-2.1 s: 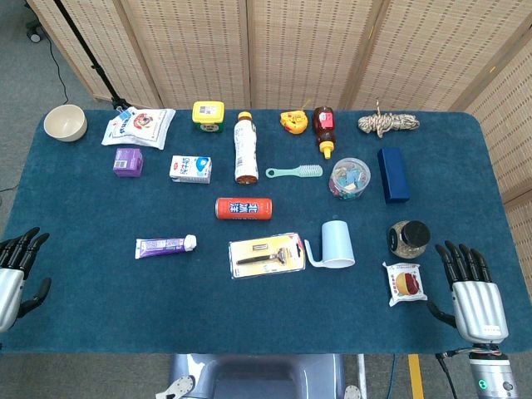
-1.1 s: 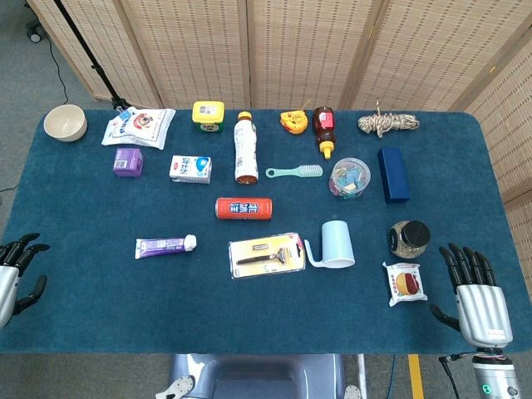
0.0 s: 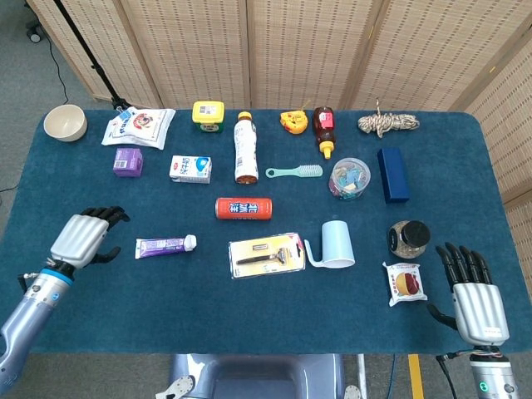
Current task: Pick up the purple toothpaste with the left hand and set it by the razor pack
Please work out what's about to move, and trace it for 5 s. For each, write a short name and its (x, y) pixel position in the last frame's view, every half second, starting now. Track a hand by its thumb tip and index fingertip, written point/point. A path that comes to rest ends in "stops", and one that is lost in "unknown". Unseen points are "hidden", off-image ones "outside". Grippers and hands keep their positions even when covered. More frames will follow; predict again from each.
purple toothpaste tube: (165, 246) (165, 246) (165, 246) (165, 246) (165, 245) (164, 245) (163, 242) (163, 232) (186, 229) (209, 230) (223, 231)
left robot hand: (119, 248)/(129, 219) (148, 252)/(159, 226) (167, 256)/(176, 231) (176, 253)/(184, 231) (177, 253)/(184, 235) (177, 252)/(183, 236) (174, 249)/(183, 233) (174, 239)/(187, 224) (195, 237)/(211, 223) (216, 239)/(232, 227) (230, 241)/(246, 228)
right robot hand: (429, 305)/(437, 247) (431, 306)/(441, 248) (438, 310)/(450, 252) (448, 315)/(464, 256) (454, 318)/(472, 259) (453, 317)/(472, 259) (441, 312)/(457, 253) (407, 300)/(412, 241) (361, 296)/(357, 241) (332, 298)/(318, 243) (316, 297)/(298, 240)

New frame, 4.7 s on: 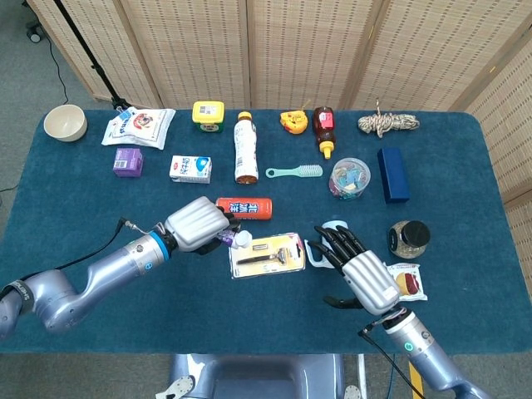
purple toothpaste tube: (216, 230) (227, 231) (237, 232) (241, 234) (241, 235) (240, 236) (237, 235) (235, 234) stops
left robot hand: (223, 240)/(239, 228) (234, 241)/(251, 228) (245, 242)/(263, 229) (248, 244)/(266, 230) (248, 245)/(266, 231) (247, 246)/(265, 231) (245, 245)/(263, 230) (242, 244)/(260, 230) stops
right robot hand: (325, 298)/(308, 243) (309, 296)/(291, 238) (294, 295)/(274, 236) (285, 296)/(263, 238) (283, 296)/(261, 240) (285, 297)/(262, 243) (288, 297)/(267, 244) (293, 295)/(272, 244) (296, 296)/(274, 245) (293, 296)/(271, 244) (290, 293)/(269, 241)

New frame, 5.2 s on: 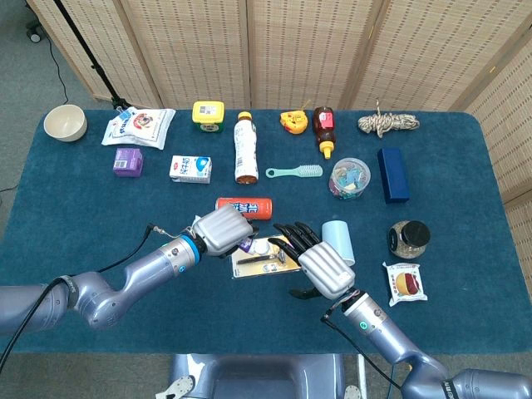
purple toothpaste tube: (233, 234) (235, 234) (235, 232) (235, 232) (235, 231) (229, 229) (221, 225) (219, 220) (227, 222) (238, 226) (249, 227)
left robot hand: (239, 245)/(258, 230) (241, 245)/(260, 230) (241, 242)/(259, 227) (242, 241)/(260, 226) (242, 240)/(260, 225) (235, 237)/(252, 221) (227, 232)/(242, 216) (224, 227)/(239, 211) (232, 229)/(248, 212) (243, 233)/(259, 217) (256, 234)/(270, 217)
right robot hand: (289, 292)/(269, 239) (290, 294)/(268, 242) (290, 296)/(268, 244) (288, 297)/(266, 249) (288, 296)/(267, 252) (293, 294)/(275, 236) (297, 287)/(289, 228) (314, 258)/(302, 218) (332, 240)/(313, 214) (338, 232)/(322, 206) (330, 225)/(319, 197)

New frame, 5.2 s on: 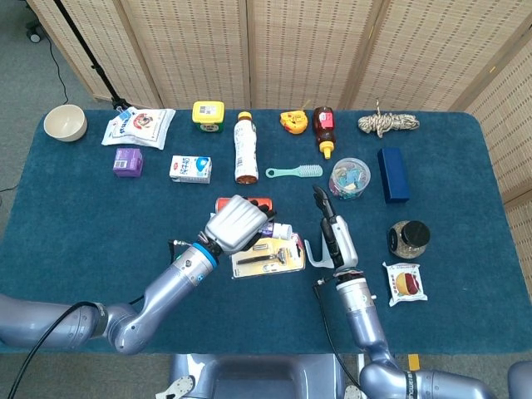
purple toothpaste tube: (254, 227) (266, 229) (272, 231) (277, 233) (279, 234) (281, 233) (282, 232) (280, 232) (272, 234) (254, 239) (233, 242)
left robot hand: (261, 234)/(275, 215) (274, 237)/(289, 219) (280, 239)/(296, 220) (285, 240)/(302, 221) (288, 241)/(304, 223) (290, 242)/(307, 223) (292, 240)/(309, 221) (292, 240)/(308, 220) (283, 241)/(299, 222) (264, 244)/(278, 227) (243, 246)/(256, 228)
right robot hand: (323, 221)/(315, 195) (320, 218)/(315, 194) (320, 215)/(313, 192) (322, 213)/(311, 192) (327, 211)/(308, 193) (328, 210)/(306, 193) (331, 208)/(307, 192) (334, 208)/(308, 192) (337, 208)/(316, 190) (345, 206)/(331, 185) (357, 203)/(346, 182)

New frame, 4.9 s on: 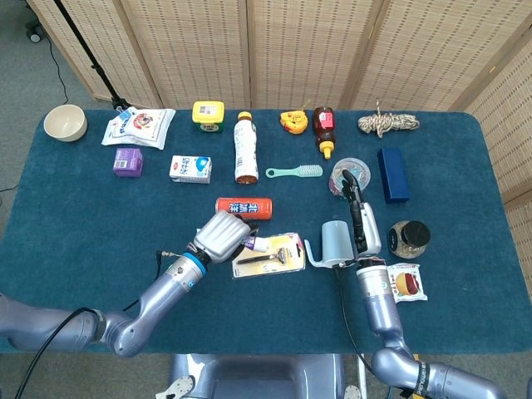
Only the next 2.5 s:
purple toothpaste tube: (235, 240) (224, 249) stops
left robot hand: (245, 245)/(258, 229) (232, 249)/(250, 224) (205, 229)/(225, 203) (126, 213)/(143, 190) (54, 227)/(68, 202) (22, 257)/(36, 229)
right robot hand: (354, 204)/(343, 183) (369, 199)/(357, 178) (379, 199)/(384, 166) (377, 219)/(409, 166) (408, 243)/(429, 188) (435, 272)/(452, 215)

